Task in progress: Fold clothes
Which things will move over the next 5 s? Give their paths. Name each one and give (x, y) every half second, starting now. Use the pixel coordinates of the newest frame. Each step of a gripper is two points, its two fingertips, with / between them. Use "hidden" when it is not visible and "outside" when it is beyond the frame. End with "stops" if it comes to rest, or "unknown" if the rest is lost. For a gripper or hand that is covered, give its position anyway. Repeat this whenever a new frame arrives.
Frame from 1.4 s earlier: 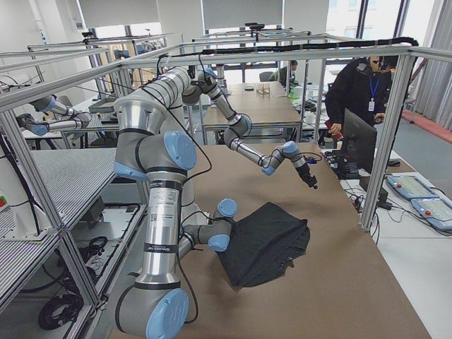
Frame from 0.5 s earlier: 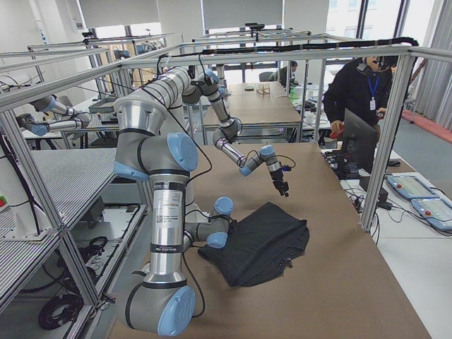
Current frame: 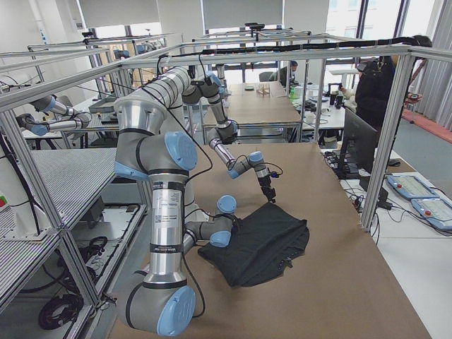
black garment: (258, 245) (259, 245) (259, 244) (259, 244) (270, 239) (282, 234) (286, 233) stops
left gripper: (232, 232)/(235, 230) (232, 232)/(235, 230) (233, 231)/(236, 229) (234, 230)/(236, 229) (235, 229)/(237, 227) (236, 227)/(238, 226) (236, 228)/(239, 227) (237, 230)/(240, 229) (240, 232)/(244, 230) (244, 234)/(249, 232) (245, 235)/(249, 234)
right gripper: (270, 203)/(274, 202) (269, 202)/(273, 201) (269, 201)/(272, 201) (268, 201)/(271, 200) (291, 201)/(293, 200) (316, 201)/(318, 200) (324, 204)/(327, 203) (327, 208)/(331, 207) (323, 205)/(328, 205) (317, 199)/(324, 202) (314, 198)/(322, 200)

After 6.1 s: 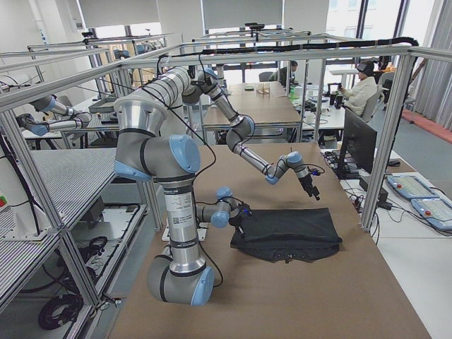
black garment: (286, 234) (286, 234) (284, 236) (281, 238) stops
left gripper: (242, 238)/(244, 237) (242, 241)/(245, 240) (243, 244)/(246, 243) (245, 248)/(249, 247) (249, 252)/(253, 251) (261, 257)/(266, 256) (274, 262)/(278, 260) (284, 262)/(289, 260) (293, 252)/(297, 250) (299, 245)/(303, 243) (305, 254)/(309, 252)

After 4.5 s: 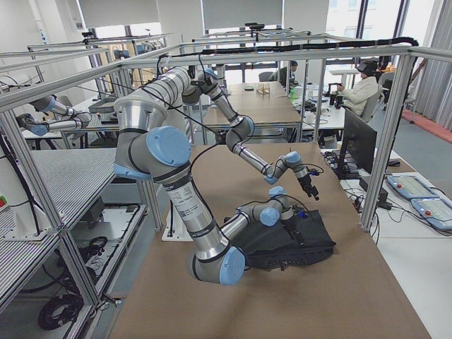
left gripper: (299, 245)/(304, 243) (305, 255)/(309, 253) (311, 265)/(314, 263) (293, 262)/(297, 261) (261, 251)/(267, 252) (234, 244)/(241, 246) (225, 252)/(231, 254) (223, 254)/(227, 256) (225, 252)/(229, 253) (226, 249)/(229, 250) (224, 246)/(227, 247)
right gripper: (310, 197)/(318, 200) (310, 197)/(318, 200) (309, 197)/(317, 200) (309, 197)/(317, 200) (308, 198)/(316, 200) (307, 199)/(314, 200) (304, 201)/(312, 202) (303, 202)/(310, 204) (302, 203)/(310, 204) (297, 204)/(305, 205) (270, 207)/(277, 208)

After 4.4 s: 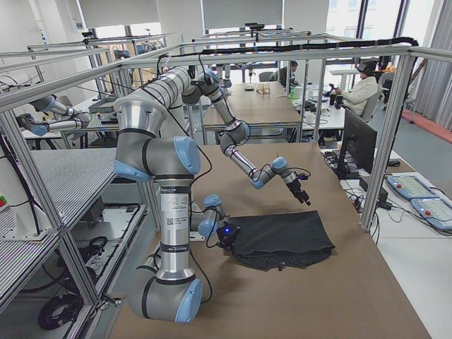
black garment: (278, 240) (275, 240) (273, 240) (271, 240) (271, 239) (271, 239) (271, 238) (279, 238) (287, 238) (293, 238) (297, 237)
left gripper: (227, 249)/(230, 250) (224, 247)/(227, 248) (222, 244)/(225, 245) (220, 242)/(222, 243) (219, 241)/(222, 242) (219, 240)/(222, 241) (220, 239)/(223, 239) (248, 237)/(251, 237) (276, 235)/(279, 234) (300, 238)/(303, 237) (319, 249)/(323, 247)
right gripper: (302, 203)/(309, 205) (275, 207)/(282, 207) (248, 210)/(254, 210) (225, 212)/(230, 211) (224, 209)/(228, 208) (223, 205)/(226, 205) (223, 202)/(225, 201) (251, 201)/(253, 200) (279, 200)/(281, 199) (301, 200)/(305, 199) (314, 200)/(321, 200)

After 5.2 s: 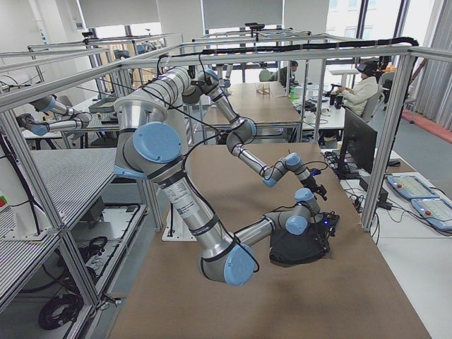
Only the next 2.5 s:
left gripper: (325, 253)/(329, 249) (343, 280)/(349, 277) (361, 308)/(368, 304) (380, 335)/(388, 331) outside outside
right gripper: (318, 200)/(326, 200) (308, 183)/(315, 183) (297, 166)/(304, 167) (287, 149)/(292, 150) (278, 135)/(283, 137) (274, 129)/(279, 130)

